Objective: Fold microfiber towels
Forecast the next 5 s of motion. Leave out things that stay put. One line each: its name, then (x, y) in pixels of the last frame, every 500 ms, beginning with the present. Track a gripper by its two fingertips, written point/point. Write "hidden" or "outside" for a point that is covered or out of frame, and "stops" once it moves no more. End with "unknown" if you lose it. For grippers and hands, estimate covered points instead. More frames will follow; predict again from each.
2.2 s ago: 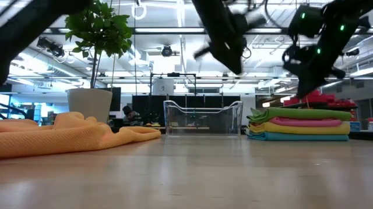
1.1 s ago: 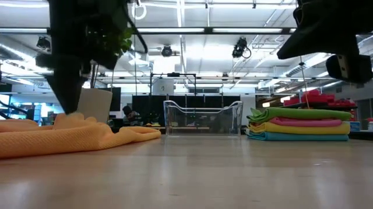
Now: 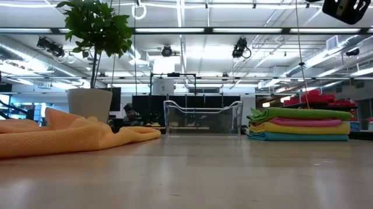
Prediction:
orange microfiber towel: (70, 136) (70, 136) (70, 137) (86, 130) (168, 93) (286, 96) (242, 141) (226, 138) (216, 140) stops
robot's left gripper: outside (123, 69)/(129, 62) (29, 92)/outside (22, 151)/(1, 156) outside outside (146, 105)/(147, 102) (145, 42)/(141, 13) (252, 68)/(252, 52) (217, 125)/(211, 131) (213, 132)/(209, 136)
robot's right gripper: outside (308, 17)/(308, 19) (293, 9)/(293, 12) outside outside outside (340, 26)/(338, 32) outside outside outside outside

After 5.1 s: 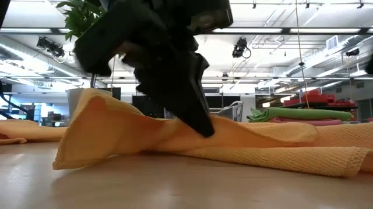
orange microfiber towel: (216, 140) (248, 102) (244, 105) (244, 106) (245, 108) (243, 114) (243, 115) (242, 115) (242, 115) (242, 118) (241, 122)
robot's left gripper: (211, 132)/(210, 133) (241, 22)/(241, 20) (237, 22)/(237, 21) (238, 24)/(239, 21) (238, 29)/(239, 27) (240, 39)/(241, 38) (240, 39)/(241, 37) (240, 39)/(241, 38) (241, 39)/(242, 38) (241, 43)/(242, 41) (242, 48)/(242, 48)
robot's right gripper: outside/(371, 71) outside/(298, 15) outside/(307, 8) (349, 60)/(323, 61) (342, 86)/(318, 83) (324, 86)/(304, 83) (292, 69)/(285, 69) (287, 42)/(286, 43) (250, 11)/(250, 25) (263, 29)/(264, 43) (263, 45)/(265, 54)

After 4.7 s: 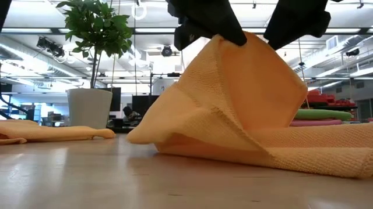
orange microfiber towel: (242, 120) (240, 122) (240, 122) (242, 125) (251, 137) (255, 142) (256, 144) (254, 139) (240, 112) (232, 78) (224, 54)
robot's left gripper: (242, 47)/(242, 46) (241, 50)/(243, 48) (242, 49)/(243, 48) (240, 50)/(240, 49) (204, 76)/(202, 59) (241, 103)/(226, 101) (235, 155)/(234, 160) (211, 205)/outside outside outside outside
robot's right gripper: (268, 38)/(270, 50) (261, 50)/(263, 57) (280, 82)/(281, 85) (286, 88)/(287, 88) (309, 103)/(309, 103) (326, 128)/(326, 128) (323, 127)/(323, 127) (324, 127)/(324, 127) (342, 60)/(342, 60) outside outside

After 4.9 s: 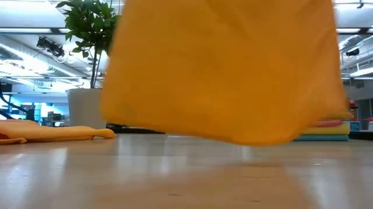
orange microfiber towel: (224, 55) (221, 49) (216, 96) (205, 81) (205, 67) (223, 52) (213, 73) (187, 114) (178, 139) (178, 144) (178, 149)
robot's left gripper: outside outside (89, 31)/(89, 30) outside outside outside outside (83, 6)/(83, 5) (102, 88)/(102, 88) (108, 103)/(108, 103) (106, 118)/(113, 114)
robot's right gripper: outside outside outside outside outside outside outside outside (279, 113)/(279, 113) (268, 118)/(268, 118) (263, 118)/(268, 122)

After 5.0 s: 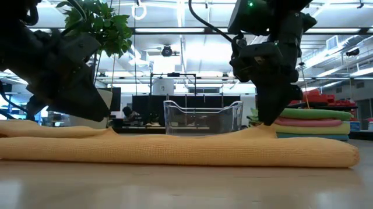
orange microfiber towel: (178, 149) (178, 149) (181, 150) (200, 155) (234, 160) (267, 165) (276, 165) stops
robot's left gripper: (106, 118)/(113, 114) (109, 119)/(110, 118) (117, 139)/(117, 139) (146, 98)/(146, 97) (186, 76)/(186, 76) (148, 153)/(148, 153) (226, 24)/(226, 23) (145, 87)/(108, 80) (144, 150)/(88, 162) (154, 149)/(123, 156) (151, 154)/(122, 161)
robot's right gripper: (263, 118)/(268, 122) (289, 89)/(296, 99) (317, 156)/(317, 156) outside (319, 97)/(319, 98) (354, 154)/(354, 154) (319, 75)/(319, 75) outside outside outside outside

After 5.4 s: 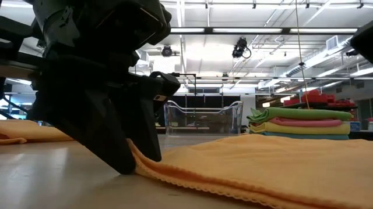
orange microfiber towel: (279, 165) (280, 165) (281, 165) (283, 157) (286, 111) (277, 110) (271, 140) (271, 146) stops
robot's left gripper: (150, 173)/(124, 181) (141, 178)/(131, 181) (139, 180)/(134, 181) (148, 174)/(145, 174) (158, 68)/(157, 66) (179, 35)/(179, 33) (180, 116)/(180, 115) (186, 129)/(187, 128) (190, 119)/(195, 114) (202, 121)/(205, 117) (196, 145)/(196, 144)
robot's right gripper: outside outside outside outside outside outside (323, 117)/(324, 117) (305, 122)/(305, 122) (298, 95)/(307, 99) (304, 74)/(315, 85) (345, 128)/(345, 129)

